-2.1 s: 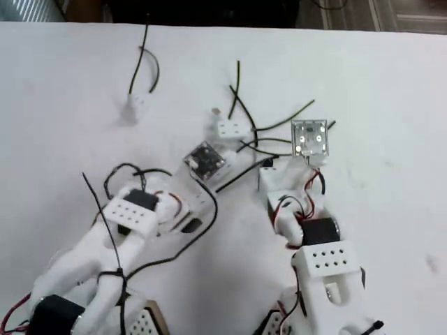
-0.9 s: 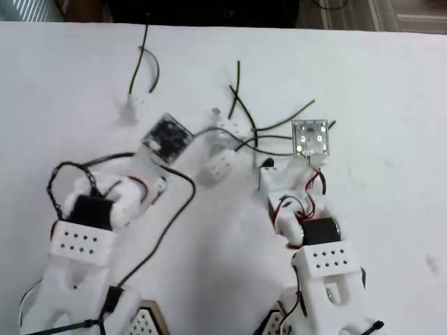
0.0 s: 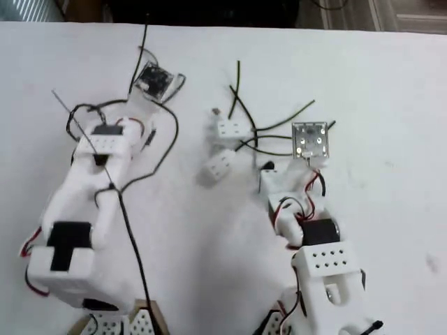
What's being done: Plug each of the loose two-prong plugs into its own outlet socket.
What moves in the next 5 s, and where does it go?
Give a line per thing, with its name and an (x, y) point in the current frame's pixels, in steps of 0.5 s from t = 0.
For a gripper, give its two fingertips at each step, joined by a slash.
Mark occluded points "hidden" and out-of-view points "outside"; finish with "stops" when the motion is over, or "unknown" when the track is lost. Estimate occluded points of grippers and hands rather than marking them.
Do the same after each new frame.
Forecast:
white socket block with black wire: (143, 128) (145, 127) (146, 128) (145, 128) (142, 133) (145, 171) (144, 178) (143, 180) (143, 181) (137, 175) (132, 169)
white two-prong plug with black wire: (154, 127) (163, 134) (170, 139) (170, 139) (171, 140) (178, 144) stops
left gripper: (138, 124)/(155, 134) (142, 122)/(164, 138) (143, 122)/(167, 142) (139, 125)/(152, 142) (135, 131)/(145, 147) (134, 166)/(139, 188) (118, 167)/(138, 183) (107, 163)/(130, 177) (116, 170)/(142, 185) (110, 168)/(133, 182) (105, 166)/(124, 179)

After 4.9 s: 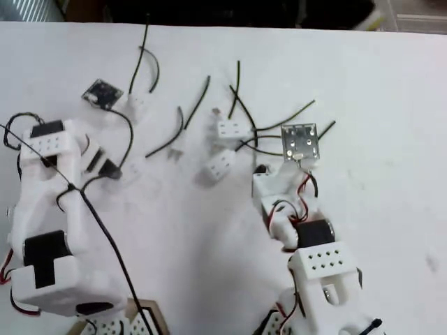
white socket block with black wire: (131, 169) (133, 170) (137, 170) (131, 167) (125, 165) (119, 162) (116, 159) (128, 177) (133, 204) stops
left gripper: (102, 165)/(121, 177) (115, 171)/(137, 191) (127, 176)/(151, 204) (122, 169)/(140, 194) (116, 162)/(130, 184) (110, 155)/(119, 174) (108, 154)/(120, 173) (119, 176)/(133, 195) (113, 193)/(149, 205) (93, 192)/(135, 195) (79, 195)/(123, 198)
right gripper: (262, 166)/(276, 167) (262, 166)/(276, 167) (262, 166)/(276, 167) (262, 166)/(276, 167) (262, 166)/(276, 167) (262, 166)/(276, 167) (262, 166)/(276, 167) (262, 166)/(276, 167) (257, 170)/(273, 170) (228, 171)/(250, 166) (191, 162)/(216, 153)

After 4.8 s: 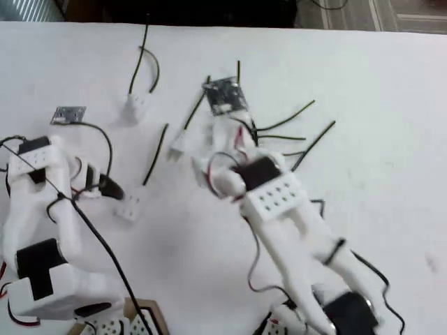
white two-prong plug with black wire: (178, 144) (178, 144) (178, 144) (179, 144) (184, 144) (202, 159) (228, 201) (240, 222) stops
right gripper: (195, 165)/(221, 155) (185, 158)/(209, 150) (174, 151)/(197, 145) (173, 145)/(189, 141) (176, 143)/(193, 138) (195, 157)/(211, 152) (222, 199)/(237, 194) (234, 216)/(248, 212) stops

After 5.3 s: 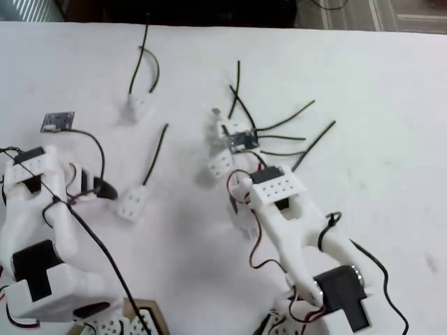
white two-prong plug with black wire: (244, 222) (237, 224) (238, 225) (237, 229) (234, 233) (233, 234) (235, 233) (236, 225) (235, 226) (235, 228) (240, 226)
right gripper: (236, 214)/(251, 211) (229, 217)/(244, 215) (230, 217)/(246, 215) (230, 224)/(245, 221) (227, 231)/(242, 226) (226, 232)/(240, 226) (228, 230)/(242, 225) (228, 220)/(244, 216) (227, 221)/(242, 217) (227, 223)/(242, 219) (232, 219)/(247, 216)

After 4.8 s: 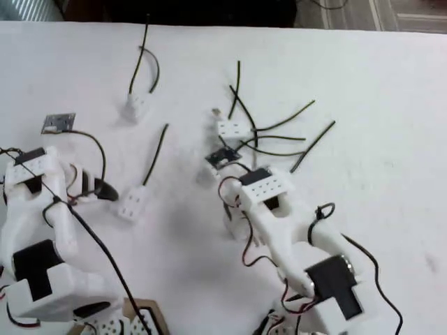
white two-prong plug with black wire: (240, 228) (241, 223) (238, 227) (232, 238) (233, 232) (236, 235) (234, 242) (234, 238) (242, 229) (244, 222) (258, 210)
white socket block with black wire: (221, 165) (221, 165) (221, 165) (221, 165) (221, 165) (221, 165) (221, 165) (221, 164) (223, 161) (226, 158) (227, 156)
right gripper: (230, 220)/(246, 217) (233, 218)/(248, 214) (230, 223)/(245, 219) (224, 236)/(239, 230) (225, 230)/(240, 225) (228, 232)/(243, 227) (225, 240)/(240, 234) (225, 234)/(241, 230) (233, 226)/(248, 221) (236, 219)/(251, 214) (253, 210)/(267, 205)

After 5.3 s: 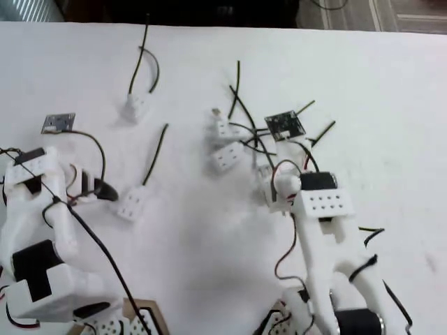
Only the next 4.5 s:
white two-prong plug with black wire: (279, 201) (278, 202) (270, 209) (273, 199) (277, 200) (281, 200) (280, 201) (274, 202) (285, 195) (292, 183)
right gripper: (273, 200)/(288, 198) (272, 193)/(287, 193) (264, 201)/(279, 200) (267, 193)/(282, 193) (271, 192)/(286, 192) (275, 191)/(290, 192) (274, 192)/(289, 192) (268, 193)/(283, 193) (279, 185)/(294, 187) (287, 171)/(302, 174)

